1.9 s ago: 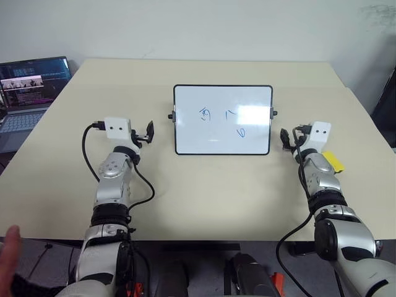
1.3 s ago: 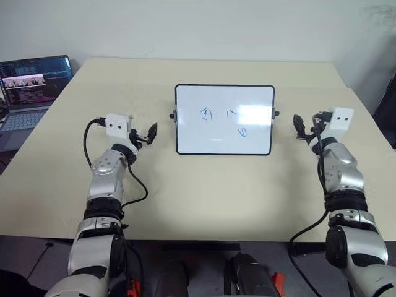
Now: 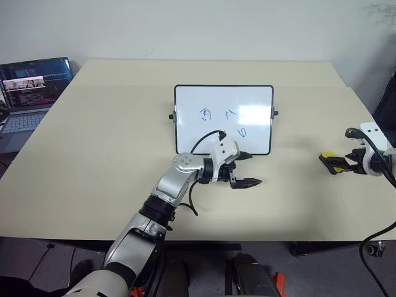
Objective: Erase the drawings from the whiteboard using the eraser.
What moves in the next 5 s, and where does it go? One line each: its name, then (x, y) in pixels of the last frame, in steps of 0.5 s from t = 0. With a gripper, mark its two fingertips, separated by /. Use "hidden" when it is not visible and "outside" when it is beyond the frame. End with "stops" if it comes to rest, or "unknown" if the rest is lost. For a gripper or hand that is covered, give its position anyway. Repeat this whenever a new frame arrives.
yellow and black eraser: (332, 162) (332, 162) (330, 156) (271, 126) (204, 107) (213, 105) (200, 132) (215, 117) (217, 117) (209, 134) (232, 133)
left gripper: (262, 181)/(252, 157) (259, 181)/(251, 157) (249, 175)/(239, 151) (211, 154)/(197, 132) (178, 142)/(160, 123) (178, 143)/(160, 124) (175, 143)/(157, 124) (175, 143)/(156, 124) (175, 140)/(156, 122) (176, 140)/(158, 121) (179, 138)/(162, 119)
right gripper: (324, 160)/(339, 148) (326, 162)/(331, 157) (325, 155)/(330, 150) (266, 128)/(272, 122) (199, 110)/(206, 103) (208, 108)/(215, 101) (196, 134)/(203, 128) (210, 119)/(217, 113) (212, 119)/(219, 113) (204, 135)/(212, 129) (227, 136)/(234, 128)

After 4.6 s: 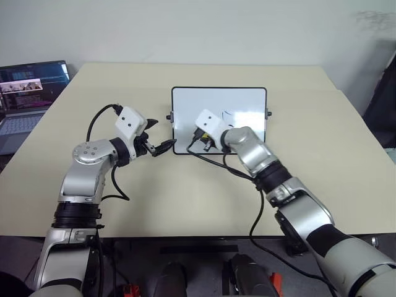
yellow and black eraser: (207, 137) (239, 132) (271, 127) (273, 121) (239, 111) (243, 103) (228, 113) (221, 125) (238, 109) (212, 129) (234, 120)
left gripper: (177, 140)/(158, 121) (180, 138)/(163, 119) (184, 137)/(167, 116) (187, 136)/(171, 115) (192, 137)/(175, 116) (188, 139)/(172, 119) (186, 139)/(170, 119) (186, 138)/(170, 119) (187, 138)/(170, 119) (186, 138)/(169, 119) (181, 137)/(163, 117)
right gripper: (202, 139)/(210, 133) (233, 135)/(241, 127) (266, 131)/(274, 122) (268, 125)/(276, 116) (234, 115)/(242, 106) (238, 106)/(246, 99) (223, 115)/(231, 109) (216, 127)/(223, 121) (234, 111)/(241, 105) (207, 131)/(215, 125) (229, 124)/(237, 116)

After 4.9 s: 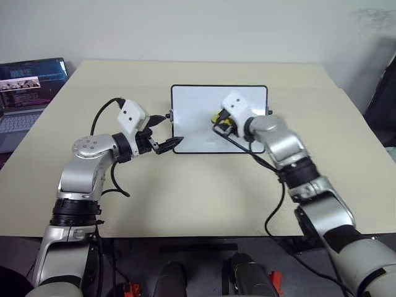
yellow and black eraser: (222, 121) (282, 118) (298, 122) (277, 121) (255, 120) (256, 119) (228, 143) (236, 138) (245, 135) (235, 142) (234, 140)
left gripper: (184, 137)/(166, 118) (168, 134)/(150, 113) (172, 134)/(155, 113) (177, 135)/(161, 114) (182, 137)/(166, 115) stops
right gripper: (217, 124)/(225, 116) (278, 123)/(286, 113) (293, 126)/(302, 116) (272, 125)/(281, 116) (251, 125)/(260, 116) (251, 123)/(259, 115) (223, 145)/(231, 138) (231, 141)/(238, 134) (240, 137)/(247, 130) (230, 145)/(238, 138) (229, 142)/(236, 135)

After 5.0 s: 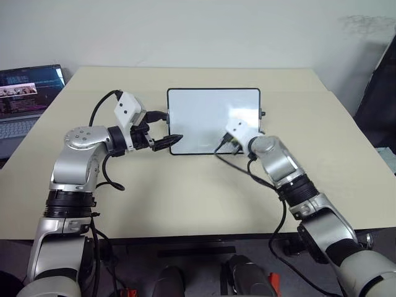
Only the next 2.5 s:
yellow and black eraser: (234, 140) (309, 103) (333, 157) (316, 166) hidden hidden
left gripper: (183, 135)/(168, 114) (223, 135)/(212, 110) (275, 169)/(267, 140) (267, 172)/(259, 145) (214, 140)/(196, 123) (161, 107)/(133, 101)
right gripper: (229, 142)/(236, 135) (303, 107)/(311, 94) (328, 158)/(335, 153) (314, 165)/(322, 161) (299, 146)/(315, 143) (284, 127)/(308, 124)

